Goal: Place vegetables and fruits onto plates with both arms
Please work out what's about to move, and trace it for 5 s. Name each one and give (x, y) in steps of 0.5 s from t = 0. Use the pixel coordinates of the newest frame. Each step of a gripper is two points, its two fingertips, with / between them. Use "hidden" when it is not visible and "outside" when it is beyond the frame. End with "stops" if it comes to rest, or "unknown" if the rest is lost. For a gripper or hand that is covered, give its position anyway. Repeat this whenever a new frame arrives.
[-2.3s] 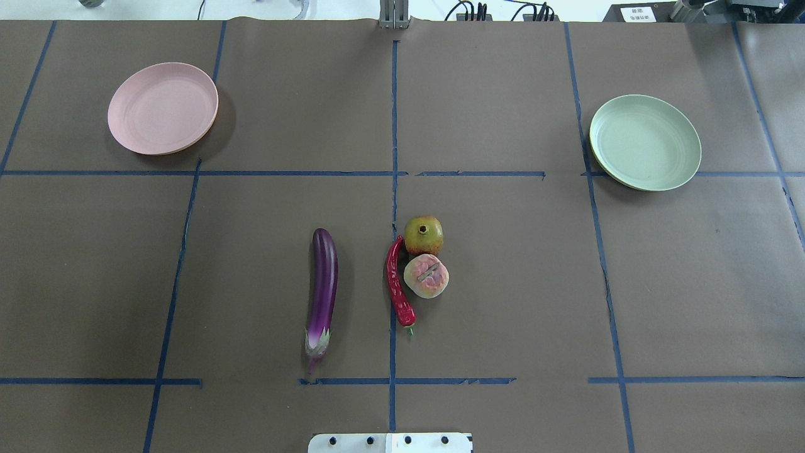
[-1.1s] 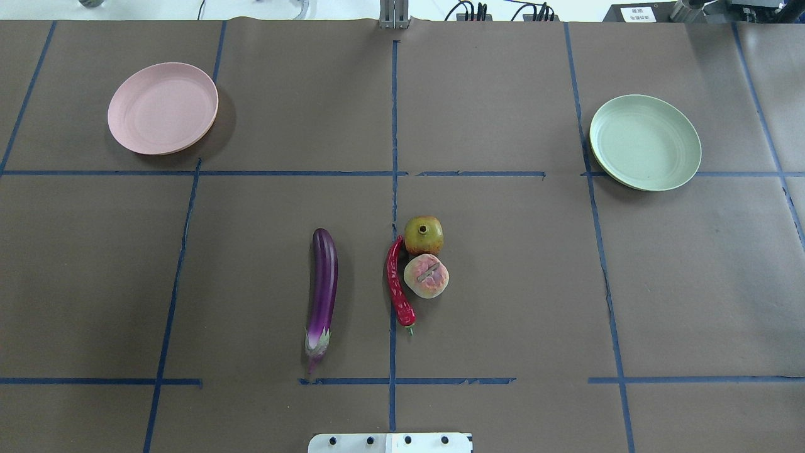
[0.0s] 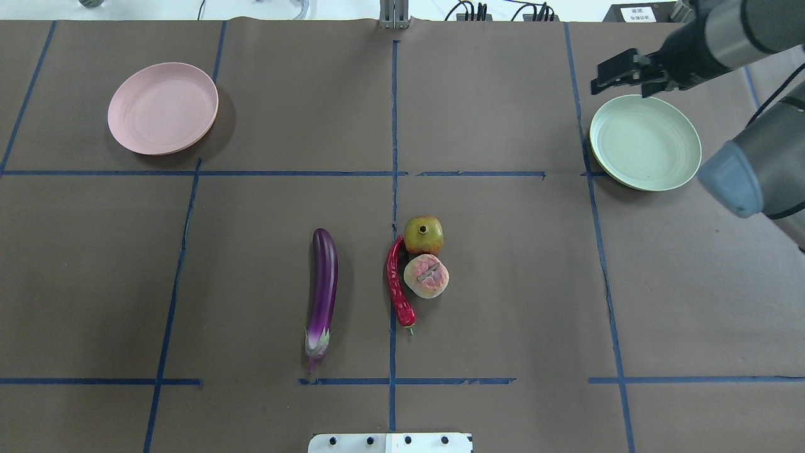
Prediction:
green-red pomegranate: (424, 235) (424, 235) (424, 235) (424, 235) (424, 235) (424, 235) (424, 235) (423, 235) (436, 214) (499, 154) (642, 113)
robot's right gripper: (590, 91)/(637, 94) (473, 143)/(525, 145) (418, 174)/(470, 173) (403, 198)/(452, 195) (402, 213)/(450, 210) (402, 219)/(448, 216) (397, 224)/(443, 220) (398, 231)/(442, 227) (404, 215)/(440, 212) (468, 143)/(505, 137) (620, 108)/(655, 98)

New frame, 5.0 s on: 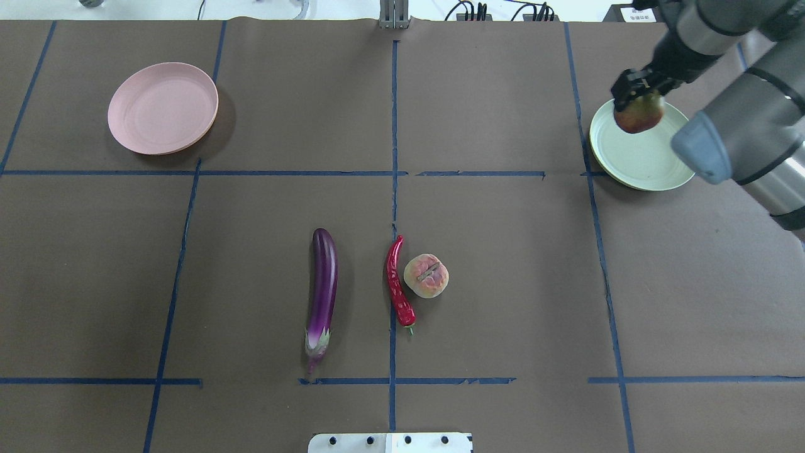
green-red pomegranate: (638, 112) (686, 131) (683, 154) (671, 165) (667, 169) hidden hidden (667, 169) stops
robot's right gripper: (613, 108)/(648, 97) (678, 129)/(708, 117) (664, 153)/(691, 142) (649, 164)/(677, 152) (623, 132)/(661, 117) (519, 149)/(568, 141) (425, 234)/(476, 230) (410, 265)/(460, 261) (407, 268)/(456, 264) (402, 269)/(450, 265) (397, 273)/(444, 268)

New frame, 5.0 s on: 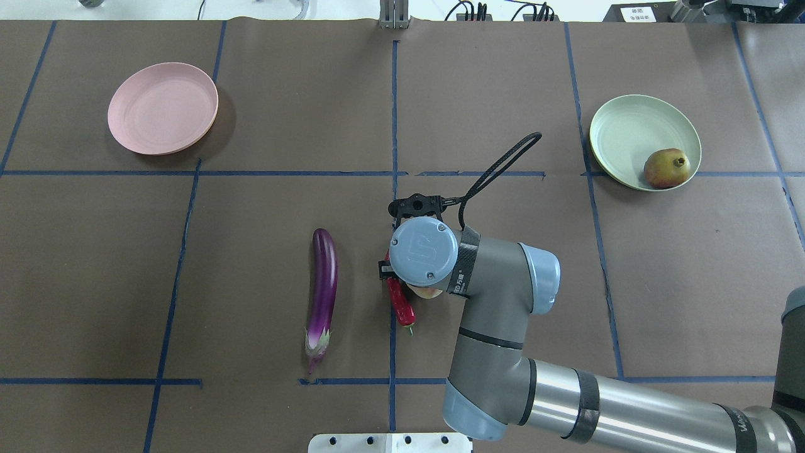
pale pink peach: (426, 276) (427, 276) (476, 209) (556, 119) (614, 109) (616, 118) stops
robot's left gripper: outside outside outside outside outside outside outside outside outside (50, 123)/(95, 130) (221, 195)/(268, 197)
robot's right gripper: (398, 273)/(445, 268) (404, 274)/(444, 270) (433, 211)/(473, 208) (530, 117)/(567, 110) (592, 116)/(625, 105) (594, 112)/(633, 100) (657, 65)/(703, 51) outside outside outside outside

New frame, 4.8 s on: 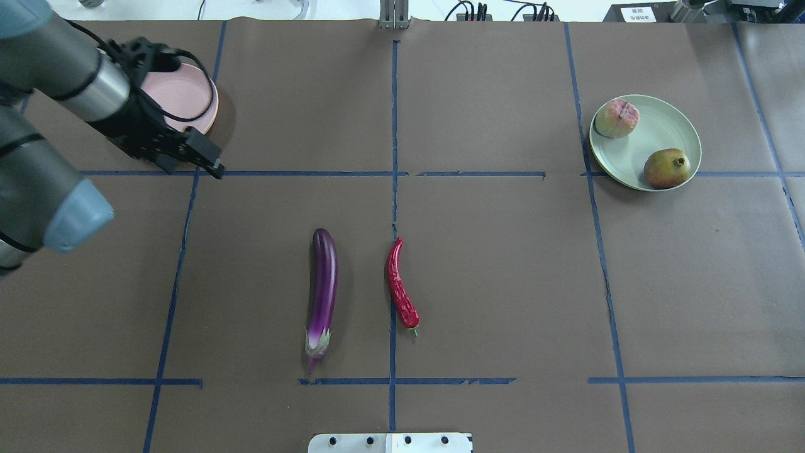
purple eggplant: (322, 298) (322, 298) (322, 298) (297, 252) (262, 189) (228, 146) (196, 127) (163, 108) stops
robot's left gripper: (173, 169)/(218, 173) (287, 259)/(336, 260) (306, 304)/(347, 308) (312, 303)/(331, 305) (286, 227)/(302, 226) (186, 134)/(202, 134) (140, 115)/(160, 118) (150, 109)/(196, 112) (231, 143)/(276, 136) (307, 219)/(355, 214) (351, 277)/(399, 272)

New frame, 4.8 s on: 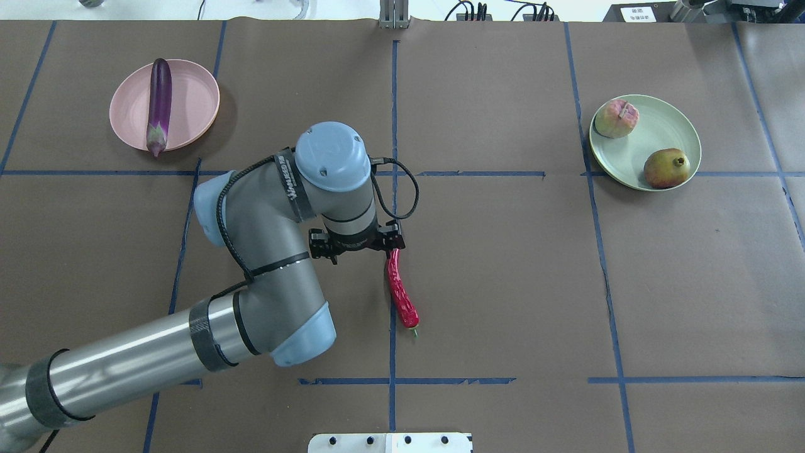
red chili pepper: (400, 287) (400, 287) (400, 288) (377, 243) (284, 160) (215, 108) (188, 103) (181, 102) stops
robot's left gripper: (338, 261)/(386, 256) (372, 290)/(417, 285) (384, 295)/(409, 292) (371, 260)/(381, 259) (286, 161)/(296, 160) (177, 104)/(188, 105) (155, 95)/(181, 98) (102, 87)/(148, 95) outside/(9, 89) outside outside

